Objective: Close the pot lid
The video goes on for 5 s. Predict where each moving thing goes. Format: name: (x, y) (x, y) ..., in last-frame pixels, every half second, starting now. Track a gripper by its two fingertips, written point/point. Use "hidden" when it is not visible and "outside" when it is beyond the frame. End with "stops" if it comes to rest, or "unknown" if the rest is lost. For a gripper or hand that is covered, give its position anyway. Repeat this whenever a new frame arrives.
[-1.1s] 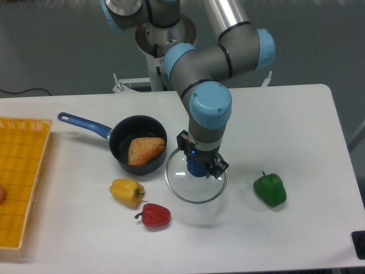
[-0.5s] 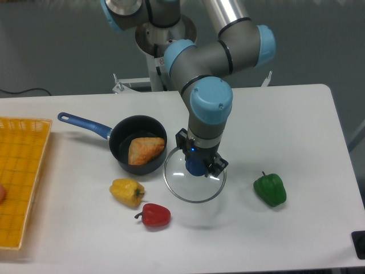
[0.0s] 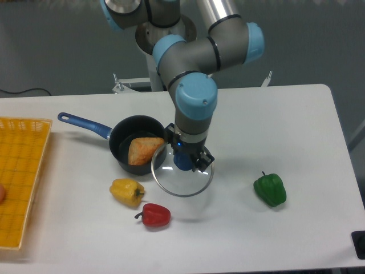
glass lid with blue knob: (182, 168) (165, 161) (151, 153) (142, 147) (138, 144) (137, 142) (137, 140) stops
gripper: (194, 167)/(183, 158) (176, 159)/(166, 150) (155, 154)/(147, 144) (146, 147)/(139, 138) (139, 145)/(133, 136) (139, 143)/(132, 133) (138, 140)/(132, 130) stops

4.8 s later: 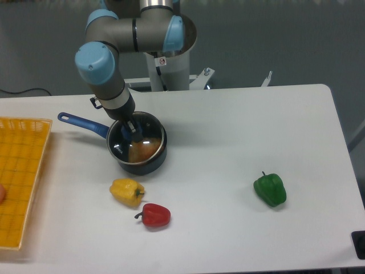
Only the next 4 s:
gripper: (138, 138)/(132, 128) (139, 139)/(132, 128) (139, 141)/(130, 125) (141, 142)/(132, 125) (142, 141)/(134, 124) (144, 143)/(133, 121) (144, 144)/(132, 122) (179, 145)/(159, 123) (220, 140)/(200, 117)

